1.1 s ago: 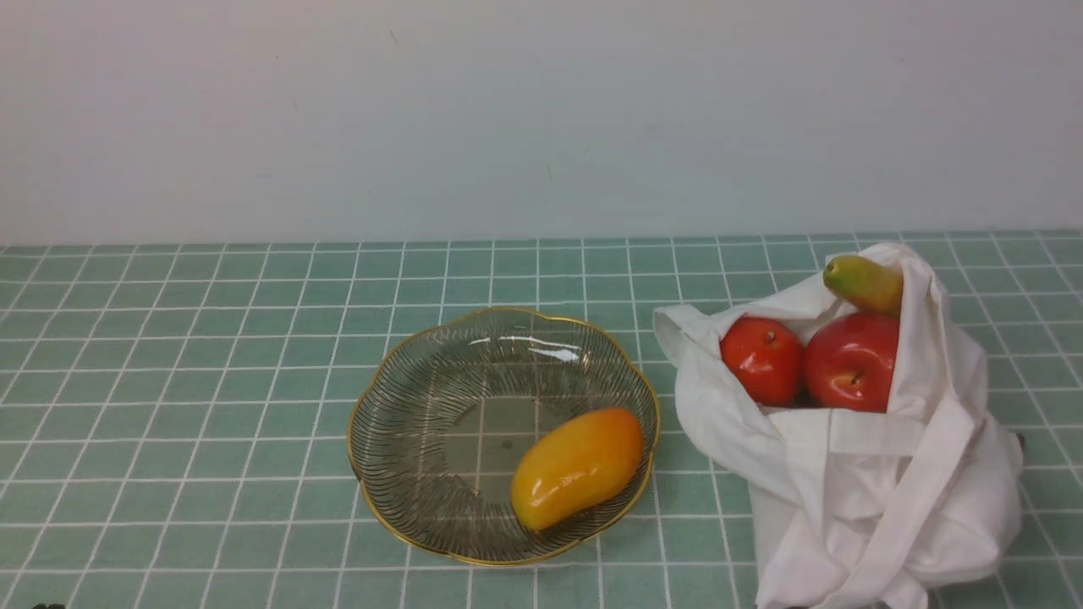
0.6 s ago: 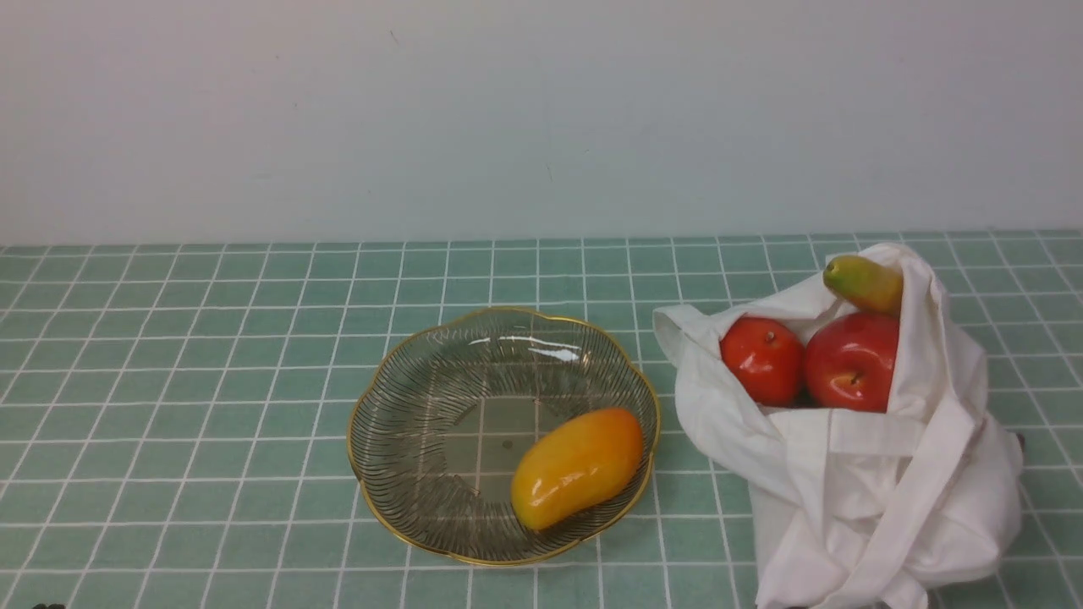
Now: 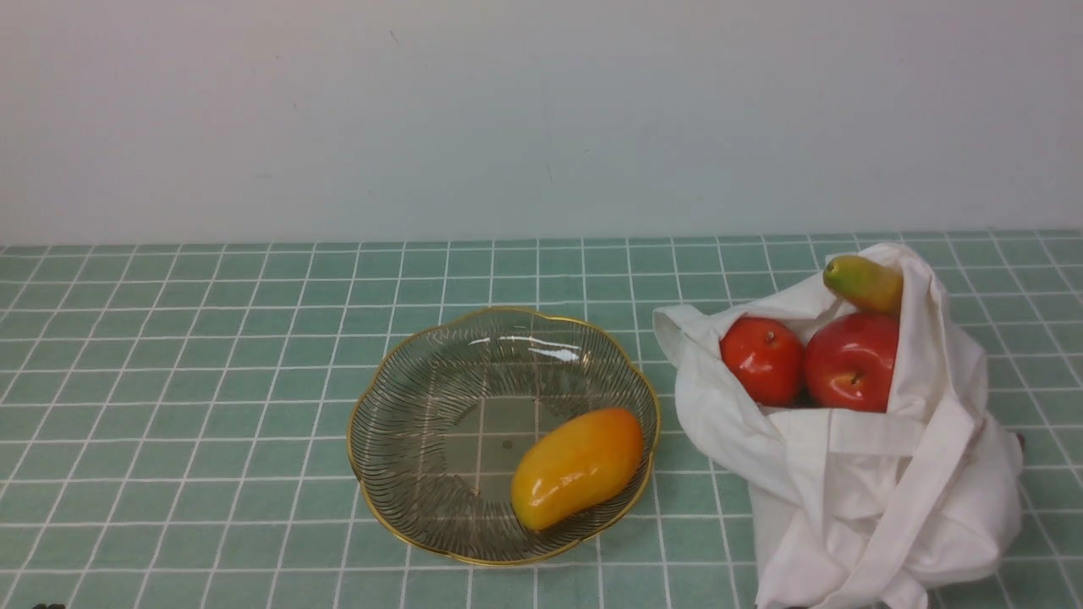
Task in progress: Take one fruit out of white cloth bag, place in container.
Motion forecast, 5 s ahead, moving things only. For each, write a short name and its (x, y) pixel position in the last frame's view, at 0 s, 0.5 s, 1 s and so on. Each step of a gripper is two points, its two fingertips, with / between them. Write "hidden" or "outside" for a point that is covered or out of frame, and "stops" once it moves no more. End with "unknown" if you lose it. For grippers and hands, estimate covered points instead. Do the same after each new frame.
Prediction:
yellow banana: (887, 321) (887, 321) (887, 321) (887, 321) (887, 321) (887, 321) (889, 320) (906, 297) (901, 235) (743, 313) (586, 391)
large red apple: (858, 365) (858, 365) (858, 365) (858, 365) (858, 365) (858, 365) (857, 366) (848, 370) (816, 371) (817, 377) (818, 382)
robot's right gripper: outside outside outside outside (984, 307)/(989, 305) (820, 267)/(874, 225) (825, 293)/(863, 259) (871, 219)/(906, 192) (934, 92)/(979, 59) (808, 42)/(853, 20) (504, 223)/(538, 194)

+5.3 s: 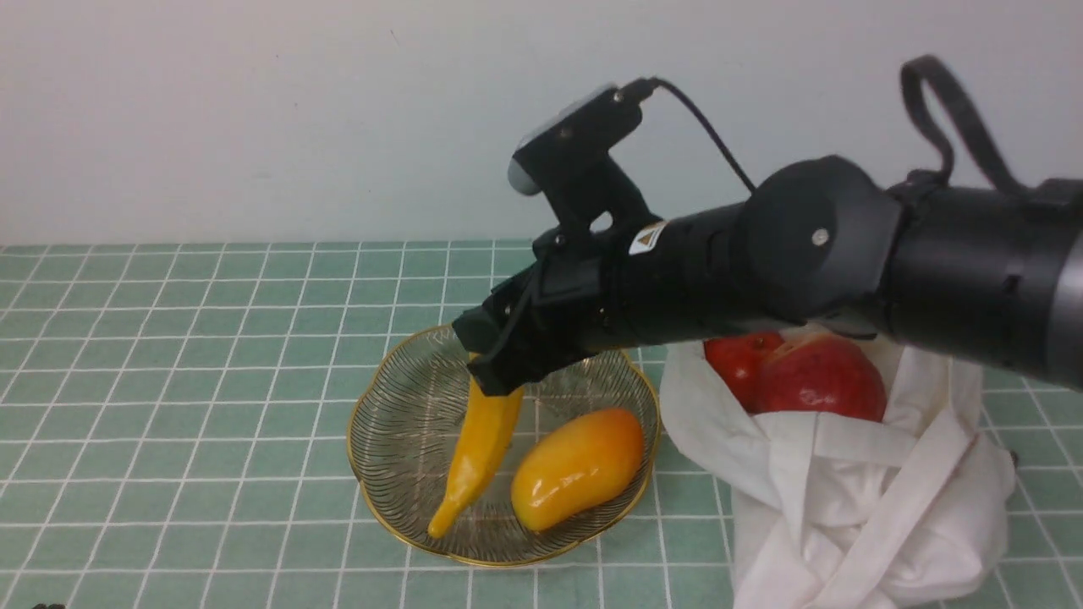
yellow banana: (481, 443) (492, 452) (501, 445) (509, 435) (515, 435) (519, 442) (514, 441) stops
robot's right gripper: (466, 330)/(495, 303) (452, 345)/(507, 304) (452, 234)/(526, 187) outside outside outside outside outside outside stops

